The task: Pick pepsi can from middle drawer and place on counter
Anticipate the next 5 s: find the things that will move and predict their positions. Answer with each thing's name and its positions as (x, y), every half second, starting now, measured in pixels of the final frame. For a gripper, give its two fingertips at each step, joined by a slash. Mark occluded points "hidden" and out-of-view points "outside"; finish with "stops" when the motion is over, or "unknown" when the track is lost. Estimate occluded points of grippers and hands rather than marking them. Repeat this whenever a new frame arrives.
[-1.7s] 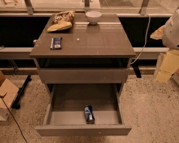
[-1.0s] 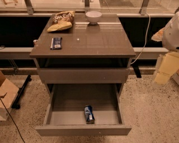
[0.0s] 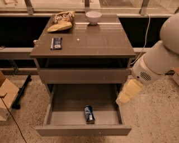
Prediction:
robot gripper: (119, 103)/(134, 71) (112, 102)/(129, 74) (104, 100)/(122, 76) (95, 97)/(114, 77) (90, 97)/(109, 81) (90, 98)/(109, 84) (88, 100)/(109, 87) (87, 102)/(108, 91) (86, 105)/(108, 97) (84, 108)/(108, 103) (83, 110)/(107, 109)

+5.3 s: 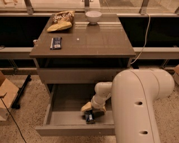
blue pepsi can: (89, 115) (90, 114) (91, 114) (98, 107) (106, 100) (114, 91) (124, 75) (127, 58) (132, 46) (127, 43) (121, 33)
robot gripper: (82, 111)/(105, 111) (84, 112)/(101, 112) (86, 111)/(97, 111) (92, 104)/(102, 103) (99, 98)/(107, 94) (107, 89)/(113, 84) (116, 74)/(122, 69) (119, 57)/(125, 52) (124, 45)/(130, 41) (120, 42)/(126, 38) (113, 32)/(119, 28)

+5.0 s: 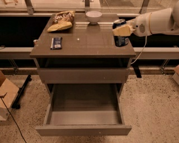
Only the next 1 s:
blue pepsi can: (121, 33) (108, 27) (100, 28)
robot gripper: (113, 32)/(119, 28) (102, 26)/(107, 22) (94, 27)/(99, 23)

